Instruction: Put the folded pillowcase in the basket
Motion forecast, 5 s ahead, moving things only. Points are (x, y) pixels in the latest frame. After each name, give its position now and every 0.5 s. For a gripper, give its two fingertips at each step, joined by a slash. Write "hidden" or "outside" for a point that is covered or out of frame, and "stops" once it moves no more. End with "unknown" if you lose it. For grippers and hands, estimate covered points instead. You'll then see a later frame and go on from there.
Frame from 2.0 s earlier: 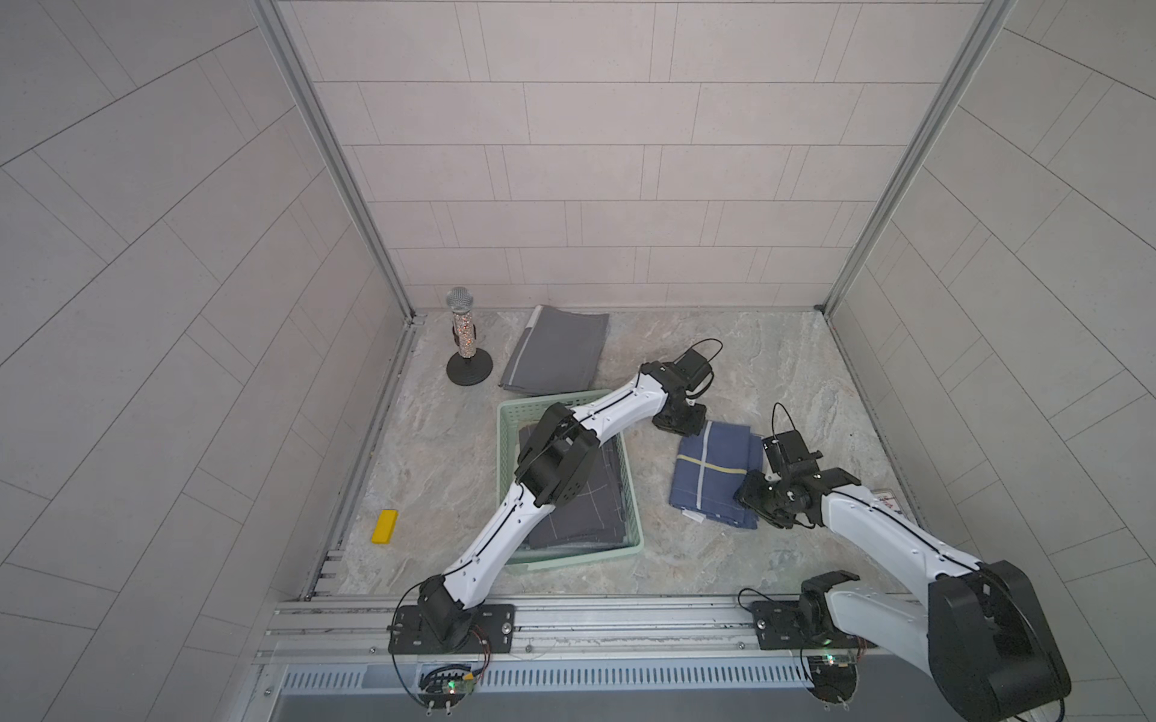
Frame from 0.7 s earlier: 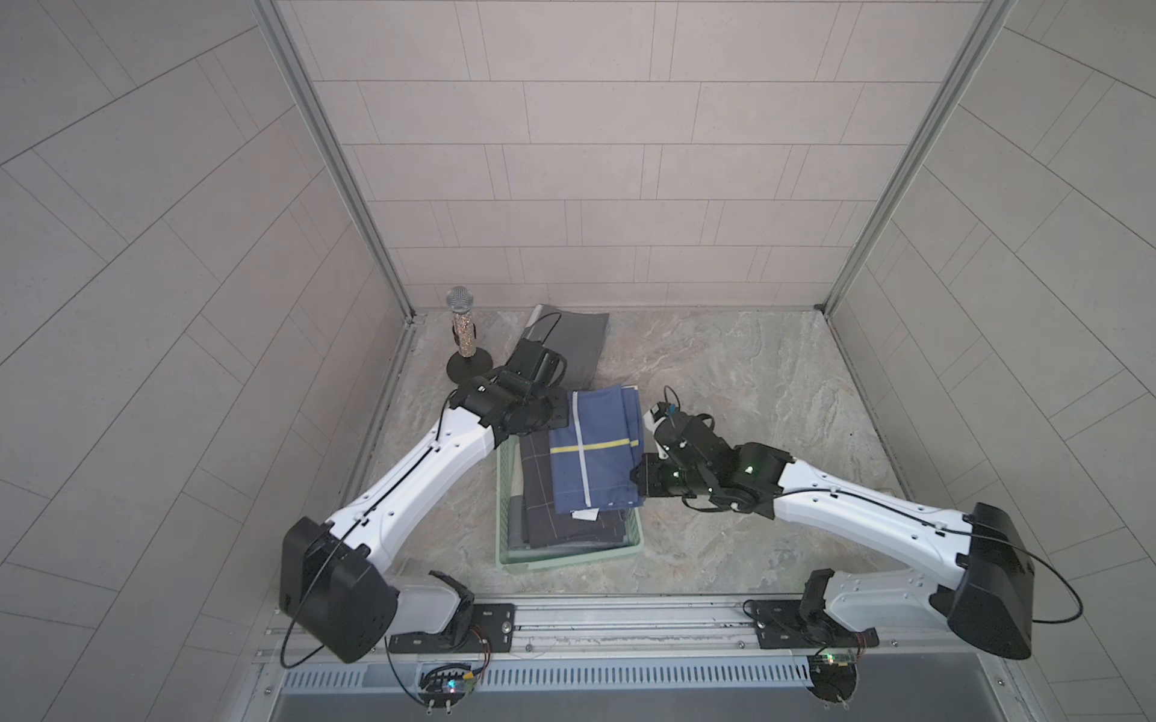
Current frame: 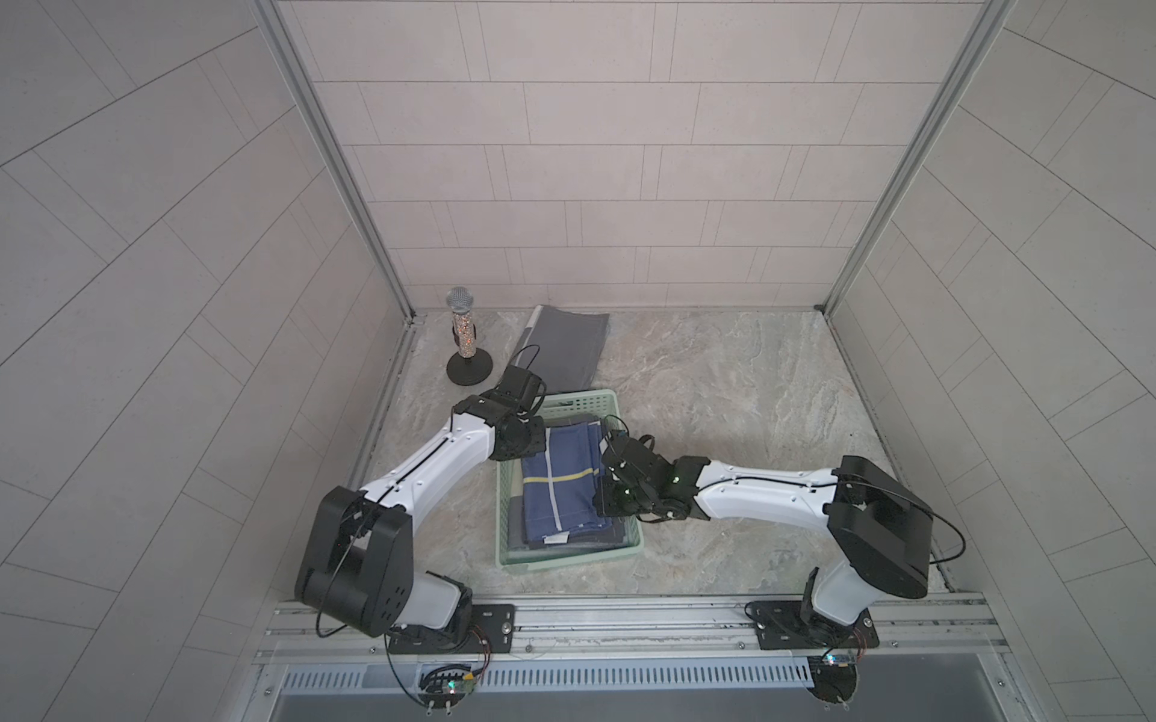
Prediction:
blue striped folded pillowcase: (565, 480) (565, 480) (565, 480) (580, 489) (663, 453) (684, 431) (704, 428) stops
grey folded pillowcase: (556, 354) (556, 354) (556, 354) (556, 354) (556, 354) (556, 354) (556, 354) (556, 356) (555, 391) (559, 449) (563, 462)
green plastic basket: (567, 478) (567, 478) (567, 478) (582, 487) (665, 449) (688, 427) (708, 426) stops
dark checked folded pillowcase: (573, 486) (573, 486) (573, 486) (585, 493) (667, 457) (687, 435) (706, 433) stops
left gripper: (540, 451)/(544, 440) (536, 451)/(540, 440) (518, 469)/(518, 457) (524, 478)/(524, 466) (539, 464)/(537, 442) (554, 441)/(553, 421) (564, 402)/(574, 392) (558, 378)/(572, 376) (554, 423)/(569, 418) (566, 498)/(582, 487) (553, 486)/(569, 476)
right gripper: (600, 505)/(600, 493) (610, 500)/(609, 482) (623, 471)/(621, 455) (636, 487)/(634, 473) (714, 468)/(714, 454) (729, 439)/(729, 427) (746, 434)/(746, 421) (746, 431)/(746, 413) (741, 431)/(742, 413) (731, 442)/(730, 424) (672, 481)/(668, 462)

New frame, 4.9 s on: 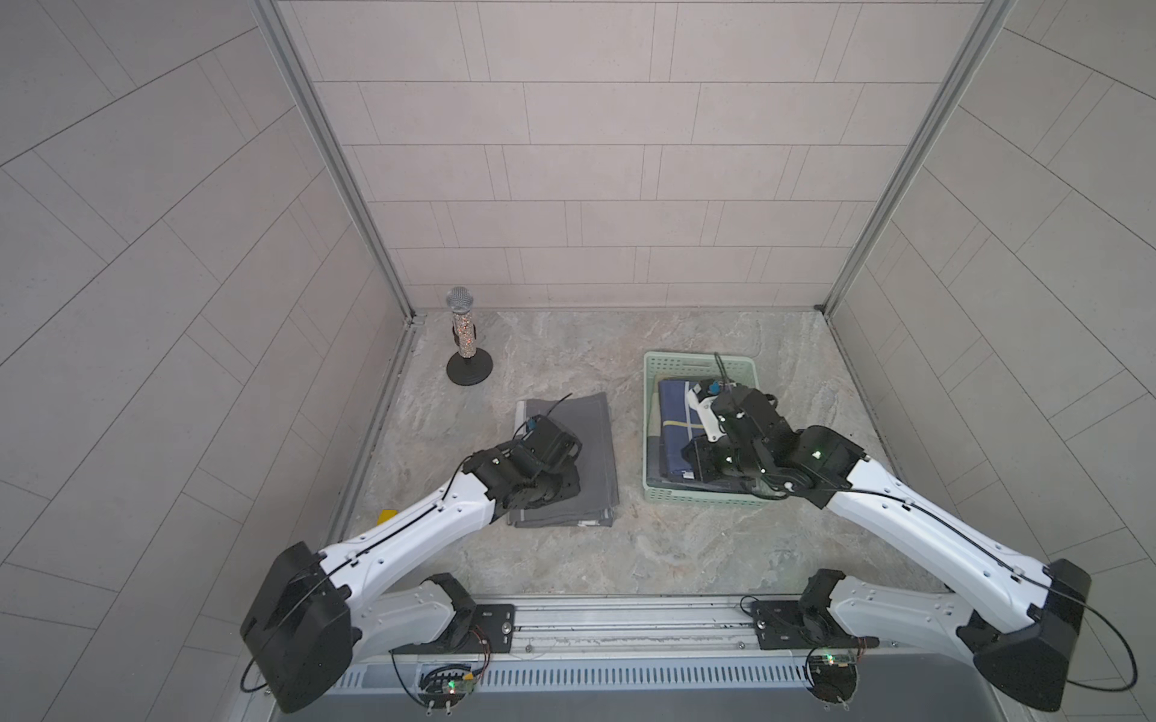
grey folded pillowcase: (564, 462) (562, 462) (562, 462) (556, 467) (551, 473) (546, 478) (546, 478) (546, 478) (546, 478) (592, 461) (650, 440)
left gripper: (562, 498)/(578, 487) (517, 439)/(531, 430) (535, 451)/(549, 440) (520, 451)/(533, 440) (505, 450)/(518, 439) (489, 449)/(502, 439) (489, 452)/(502, 441) (489, 455)/(502, 444) (491, 453)/(504, 443) (541, 431)/(552, 422) (603, 404)/(613, 397)
right gripper: (690, 471)/(686, 451) (598, 520)/(594, 504) (598, 513)/(596, 498) (597, 519)/(594, 505) (595, 526)/(591, 511) (594, 532)/(589, 518) (594, 529)/(590, 515) (594, 525)/(591, 513) (593, 524)/(589, 511) (636, 511)/(635, 498) (691, 494)/(692, 482)

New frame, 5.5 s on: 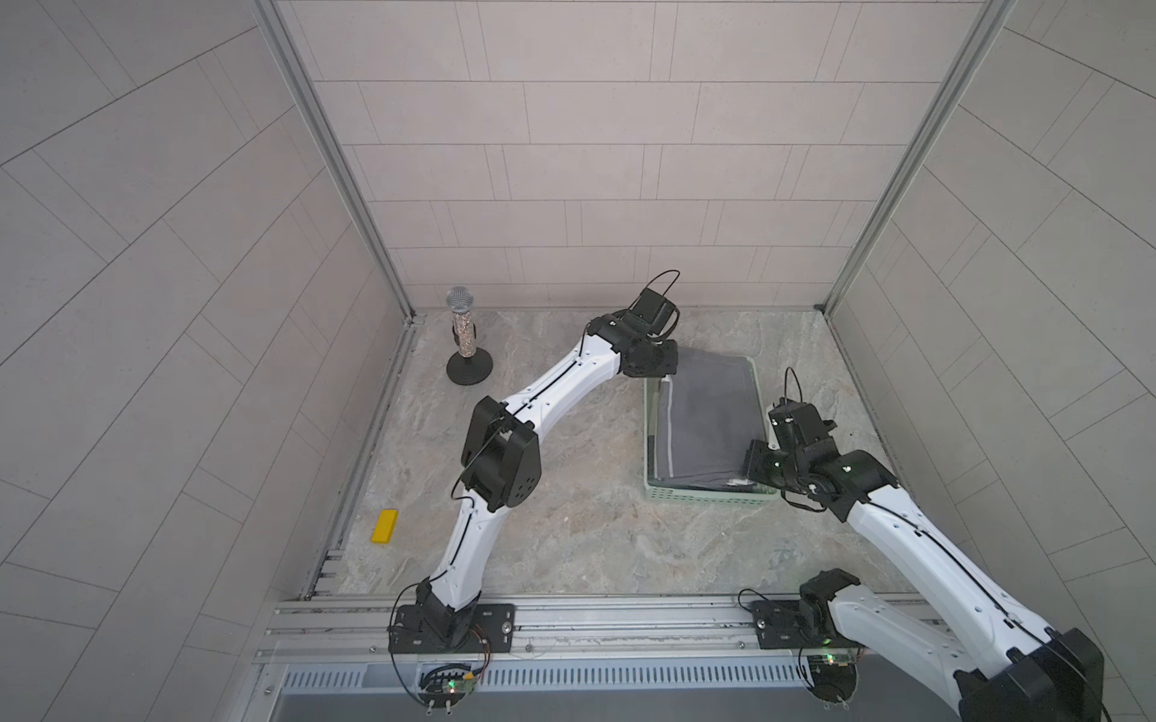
grey folded pillowcase: (708, 419) (706, 425) (706, 426) (707, 426) (708, 426) (706, 427) (687, 433) (668, 437) (650, 438) (632, 439) (632, 439)
green plastic basket: (708, 426) (708, 426) (706, 426) (706, 426) (707, 426) (704, 427) (685, 432) (667, 435) (648, 436) (630, 437) (630, 437)
left gripper: (665, 377)/(674, 372) (663, 386)/(672, 381) (658, 390)/(670, 385) (645, 408)/(656, 402) (645, 415)/(656, 410) (642, 422)/(653, 418) (627, 429)/(638, 425) (603, 427)/(600, 424) (566, 412)/(527, 412) (529, 397)/(455, 399) (500, 415)/(435, 424)
right gripper: (746, 478)/(750, 466) (743, 477)/(745, 464) (743, 476)/(743, 462) (755, 475)/(755, 455) (756, 478)/(756, 458) (757, 480)/(757, 460) (757, 480)/(757, 460) (757, 467)/(765, 450) (756, 434)/(786, 423) (755, 401)/(807, 397) (751, 431)/(807, 430)

